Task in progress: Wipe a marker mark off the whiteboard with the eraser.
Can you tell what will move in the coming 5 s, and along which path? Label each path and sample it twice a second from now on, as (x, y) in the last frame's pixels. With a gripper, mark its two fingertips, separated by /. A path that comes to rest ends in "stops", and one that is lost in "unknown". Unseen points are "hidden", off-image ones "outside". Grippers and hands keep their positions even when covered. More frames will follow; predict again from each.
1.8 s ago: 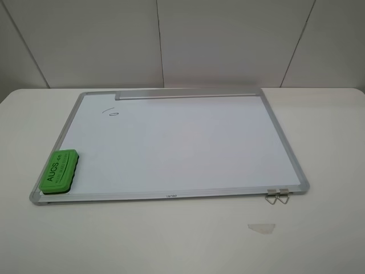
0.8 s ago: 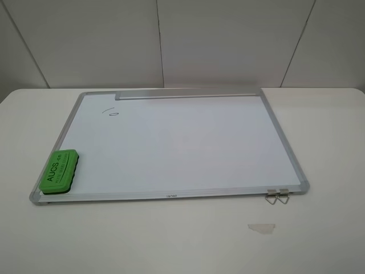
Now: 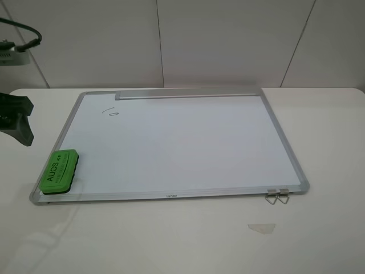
green whiteboard eraser: (59, 171) (59, 171) (59, 171) (59, 171) (58, 153) (57, 124) (56, 96) (69, 93) (92, 108) (99, 114) (111, 116)
black robot gripper: (0, 150)/(29, 146) (24, 159)/(66, 156) (41, 172)/(80, 169) (44, 175)/(80, 172) (44, 156)/(77, 154) (43, 126)/(76, 126) (42, 97)/(74, 98) (57, 93)/(85, 96) (84, 106)/(103, 111) (92, 111)/(110, 118) (103, 114)/(122, 120)

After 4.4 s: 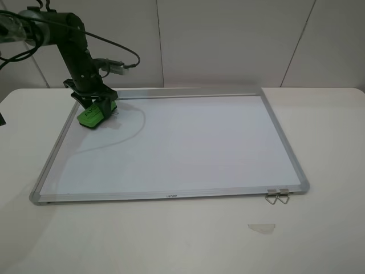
green whiteboard eraser: (97, 113) (109, 115) (121, 118) (131, 120) (113, 116) (106, 113) (121, 113) (131, 113) (122, 112) (106, 110) (116, 111)
black robot gripper: (90, 110)/(108, 118) (101, 113)/(120, 120) (112, 117)/(132, 122) (121, 119)/(142, 124) (103, 116)/(125, 120) (96, 114)/(117, 116) (111, 112)/(132, 116) (121, 112)/(142, 117) (113, 111)/(134, 115) (95, 111)/(117, 114) (106, 112)/(127, 115)

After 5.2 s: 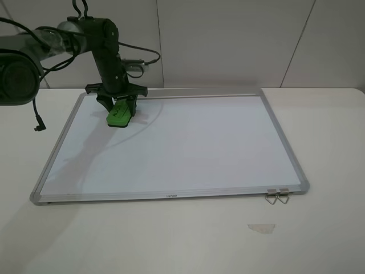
green whiteboard eraser: (121, 112) (123, 111) (108, 111) (127, 113) (137, 115) (105, 110) (110, 111) (135, 115) (129, 114) (107, 110) (93, 113)
black robot gripper: (112, 112)/(133, 116) (113, 112)/(135, 114) (98, 112)/(120, 114) (118, 113)/(139, 117) (128, 114)/(149, 119) (94, 110)/(117, 113) (100, 111)/(122, 114) (126, 113)/(147, 119) (119, 112)/(140, 118) (98, 109)/(118, 114) (84, 112)/(106, 117)

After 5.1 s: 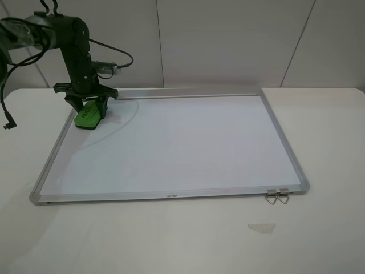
green whiteboard eraser: (91, 114) (67, 130) (53, 160) (52, 171) stops
black robot gripper: (81, 113)/(103, 118) (55, 131)/(81, 134) (40, 162)/(70, 160) (37, 174)/(70, 172) (34, 173)/(71, 170) (20, 170)/(58, 166) (0, 178)/(27, 174) outside outside outside outside

